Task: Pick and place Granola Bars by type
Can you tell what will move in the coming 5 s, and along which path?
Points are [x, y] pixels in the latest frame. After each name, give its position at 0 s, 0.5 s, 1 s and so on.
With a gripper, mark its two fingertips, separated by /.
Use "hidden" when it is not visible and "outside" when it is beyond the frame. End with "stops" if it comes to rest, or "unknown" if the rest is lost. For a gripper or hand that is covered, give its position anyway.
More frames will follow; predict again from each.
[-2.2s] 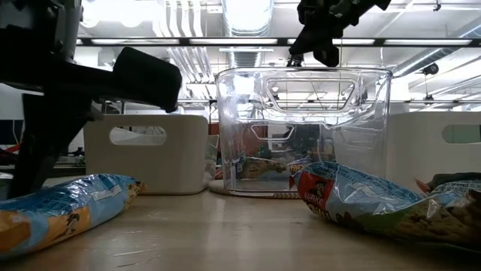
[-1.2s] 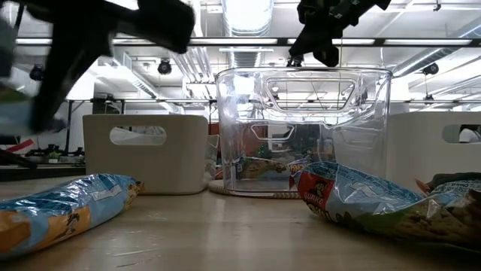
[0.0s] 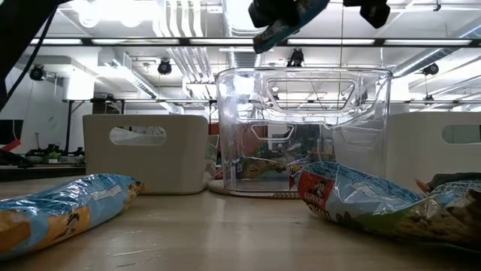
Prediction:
blue and green granola bar: [292, 23] [291, 61] [291, 120] [302, 170] stops
robot's left gripper: [294, 30]/[294, 24] [279, 90]/[280, 86] [280, 95]/[280, 89] [278, 103]/[279, 92] [279, 43]/[279, 43] outside outside outside outside outside outside
robot's right gripper: [343, 4]/[343, 4] [340, 11]/[340, 11] [339, 14]/[339, 14] [339, 14]/[339, 14] [339, 14]/[339, 14] [339, 15]/[339, 15] [341, 8]/[341, 8] outside/[343, 0] [331, 16]/[331, 16] [294, 29]/[294, 29] [281, 57]/[284, 59]

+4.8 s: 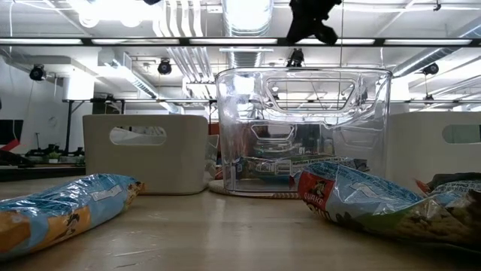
robot's right gripper: [285, 46]/[286, 47] [272, 68]/[282, 73] [264, 74]/[281, 83] [260, 72]/[277, 81] [262, 88]/[279, 97] [263, 120]/[282, 126] [267, 131]/[287, 134] [266, 151]/[287, 153] [266, 166]/[287, 167] [268, 170]/[287, 171] [273, 175]/[289, 175]

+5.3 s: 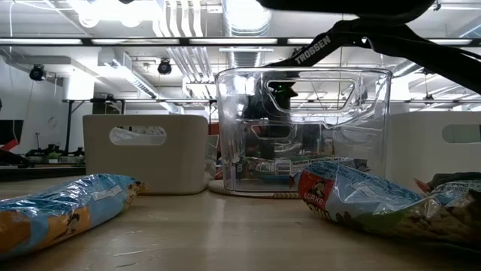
green and brown granola bar: [263, 167] [263, 167] [271, 135] [283, 44] [310, 23] [337, 3] [376, 51] [393, 91] [410, 110] stops
robot's right gripper: [275, 175]/[287, 176] [278, 175]/[283, 175] [273, 141]/[276, 141] [282, 48]/[286, 50] [331, 3]/[334, 6] [349, 5]/[348, 10] [394, 59]/[390, 62] [410, 99]/[405, 101] [434, 120]/[429, 122] [428, 115]/[424, 117] [424, 114]/[419, 116]

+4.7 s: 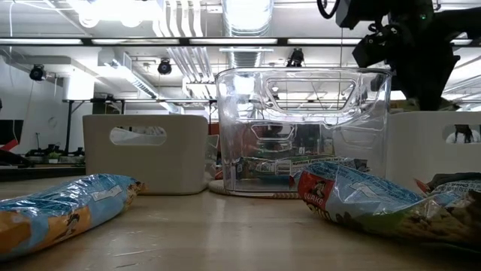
robot's right gripper: [427, 115]/[423, 117] [422, 113]/[418, 116] [426, 106]/[412, 117] [415, 107]/[415, 107] [343, 18]/[343, 18] outside outside stops

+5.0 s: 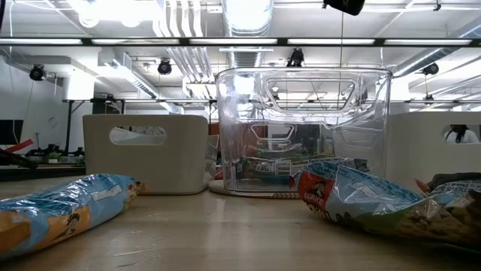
blue and orange granola bar: [63, 212] [63, 212] [63, 212] [61, 211] [58, 210] [51, 211] [50, 212] [50, 210] [53, 148] [147, 56] [237, 28]
robot's left gripper: outside [142, 58]/[67, 55] [137, 146]/[60, 147] [131, 175]/[51, 175] [103, 191]/[22, 189] [105, 216]/[23, 216] [96, 217]/[25, 218] [74, 219]/[27, 218] [88, 165]/[43, 164] [165, 71]/[134, 68] [251, 33]/[236, 29]
robot's right gripper: [326, 2]/[326, 2] [326, 2]/[326, 2] [325, 3]/[325, 3] [325, 3]/[325, 3] [325, 3]/[325, 3] [324, 2]/[324, 2] [324, 2]/[324, 3] [323, 4]/[323, 4] [323, 4]/[323, 4] [322, 1]/[322, 1] outside

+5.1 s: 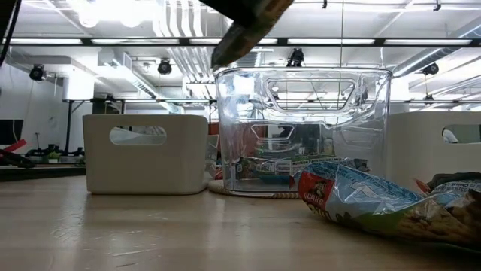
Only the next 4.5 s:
blue and orange granola bar: [254, 26] hidden hidden hidden [370, 17] [385, 44] [393, 55] [395, 52] [393, 55] [391, 57]
robot's left gripper: [264, 30]/[251, 26] [299, 6]/[295, 0] outside outside [369, 4]/outside [388, 45]/[396, 35] [395, 52]/[403, 43] [400, 48]/[407, 37] [397, 51]/[404, 40] [390, 56]/[398, 47]

